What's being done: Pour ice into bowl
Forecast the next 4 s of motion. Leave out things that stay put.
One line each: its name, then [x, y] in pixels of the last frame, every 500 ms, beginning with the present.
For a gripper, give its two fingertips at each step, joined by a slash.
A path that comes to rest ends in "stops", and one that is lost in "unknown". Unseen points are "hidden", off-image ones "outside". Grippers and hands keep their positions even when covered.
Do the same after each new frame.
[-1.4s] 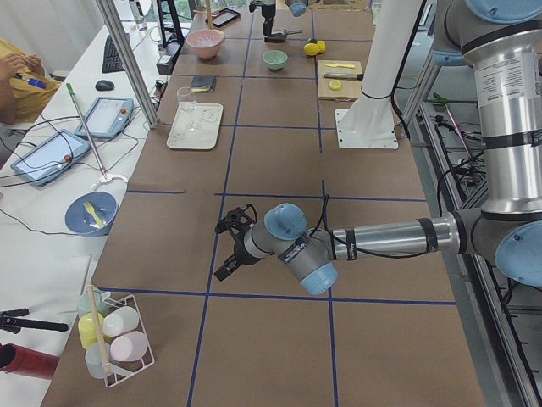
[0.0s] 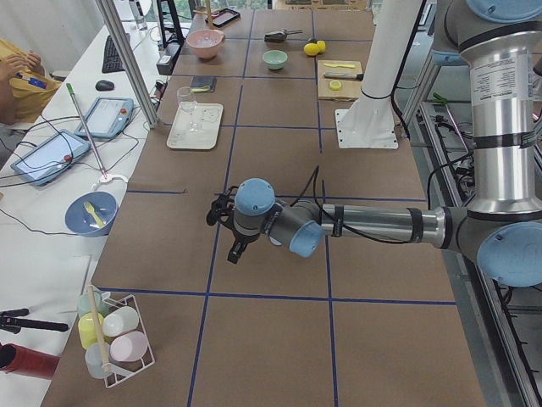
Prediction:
robot's left gripper: [236, 257]/[250, 233] [251, 275]/[265, 250] [259, 292]/[267, 264] [247, 291]/[253, 261] [241, 285]/[248, 254] [240, 284]/[247, 253] [236, 286]/[243, 255] [223, 282]/[232, 252] [222, 281]/[230, 250]

